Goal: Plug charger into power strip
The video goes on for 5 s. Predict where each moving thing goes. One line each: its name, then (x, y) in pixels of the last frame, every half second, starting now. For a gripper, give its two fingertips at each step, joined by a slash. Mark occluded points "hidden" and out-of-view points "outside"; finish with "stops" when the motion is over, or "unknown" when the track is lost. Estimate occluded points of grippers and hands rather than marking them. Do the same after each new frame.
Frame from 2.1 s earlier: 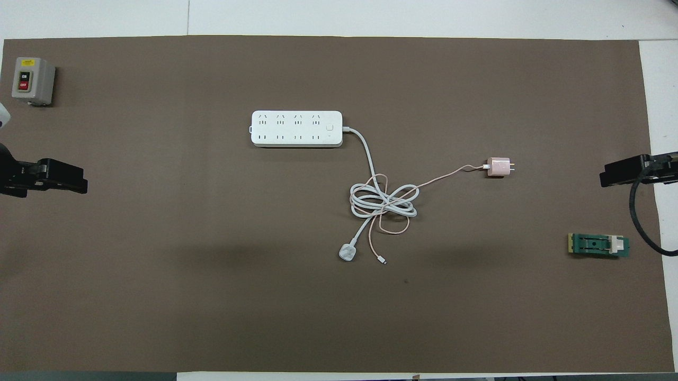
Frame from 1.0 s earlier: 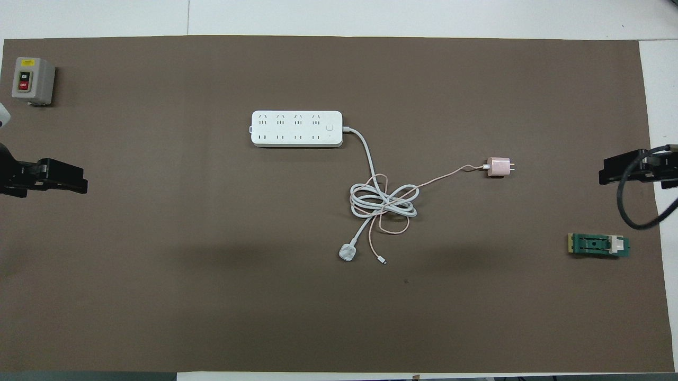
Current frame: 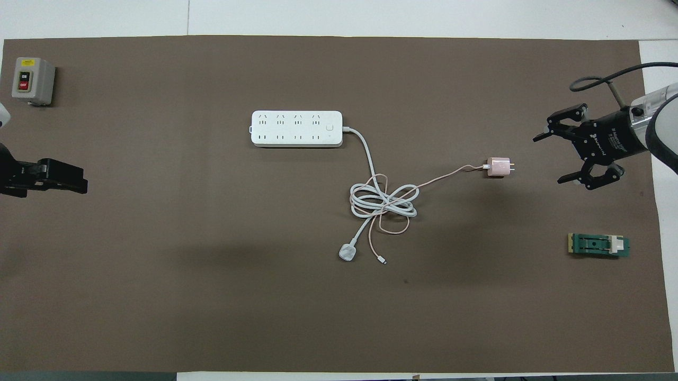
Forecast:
pink charger: (499, 166) (499, 166) (499, 166) (499, 166) (499, 166) (493, 160) (473, 141) (422, 128) (340, 118) (301, 127) (278, 139)
robot's left gripper: (81, 186)/(23, 191) (81, 186)/(23, 191) (81, 186)/(23, 191) (81, 186)/(23, 191) (81, 186)/(23, 191) (81, 186)/(23, 191) (81, 186)/(23, 191) (81, 186)/(23, 191) (75, 184)/(17, 189) (107, 178)/(70, 186) (150, 169)/(144, 178)
robot's right gripper: (558, 178)/(535, 140) (526, 176)/(515, 138) (509, 179)/(501, 142) (502, 184)/(494, 150) (498, 179)/(492, 154) (495, 174)/(490, 156) (475, 153)/(471, 133) (425, 139)/(422, 117) (337, 132)/(338, 109) (294, 143)/(296, 119) (277, 154)/(277, 130)

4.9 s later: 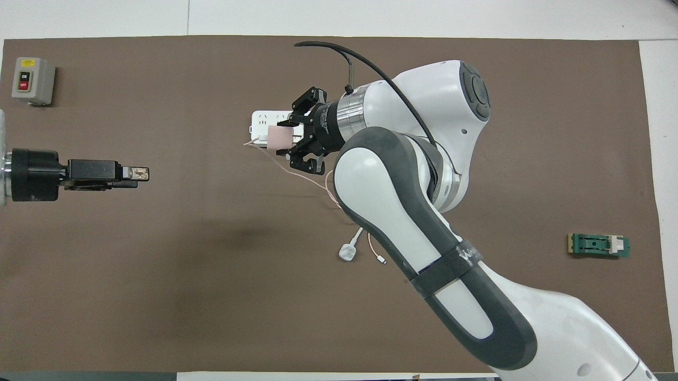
pink charger: (280, 138) (266, 149) (266, 149) (266, 149) (267, 148) (268, 147) (268, 147) (268, 146) (267, 145) (230, 128) (182, 133)
robot's left gripper: (147, 173)/(136, 181) (196, 145)/(205, 160) (212, 106)/(225, 125) (243, 108)/(254, 126) (252, 126)/(261, 140) (251, 134)/(261, 146) (256, 140)/(266, 152) (272, 146)/(275, 152) (274, 146)/(276, 149) (237, 120)/(235, 125) (182, 135)/(176, 141)
robot's right gripper: (280, 152)/(281, 127) (267, 163)/(266, 139) (267, 163)/(267, 138) (268, 163)/(267, 138) (268, 162)/(268, 138) (269, 161)/(268, 137) (268, 161)/(268, 136) (268, 160)/(268, 136) (268, 159)/(268, 135) (271, 167)/(272, 118) (313, 130)/(318, 81)

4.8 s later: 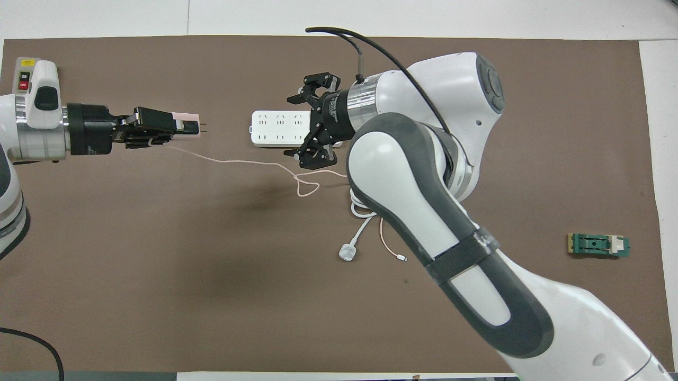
pink charger: (186, 126) (174, 143) (188, 143) (216, 151) (237, 144) hidden hidden hidden hidden hidden hidden
robot's left gripper: (194, 127)/(189, 132) (180, 144)/(171, 150) (197, 137)/(186, 146) (223, 142)/(215, 156) (224, 137)/(221, 152) (266, 123)/(267, 137) (264, 115)/(266, 128) (267, 122)/(268, 135) (264, 125)/(266, 137) stops
robot's right gripper: (288, 151)/(291, 102) (360, 102)/(369, 52) (405, 91)/(407, 37) (448, 102)/(429, 57) (504, 109)/(467, 84) (592, 114)/(543, 114) (641, 149)/(587, 154) (664, 165)/(606, 171) (676, 169)/(616, 175) stops

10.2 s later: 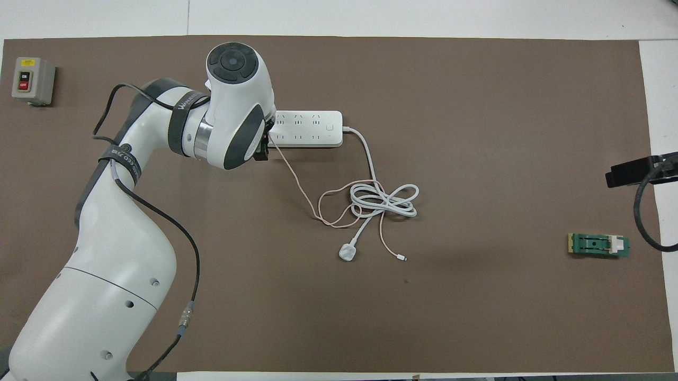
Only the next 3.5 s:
robot's left gripper: (263, 118)/(264, 150) (266, 108)/(265, 145) (242, 95)/(232, 138) (172, 95)/(135, 128) (57, 123)/(3, 141) (46, 158)/outside (74, 172)/(17, 184) (85, 179)/(28, 187)

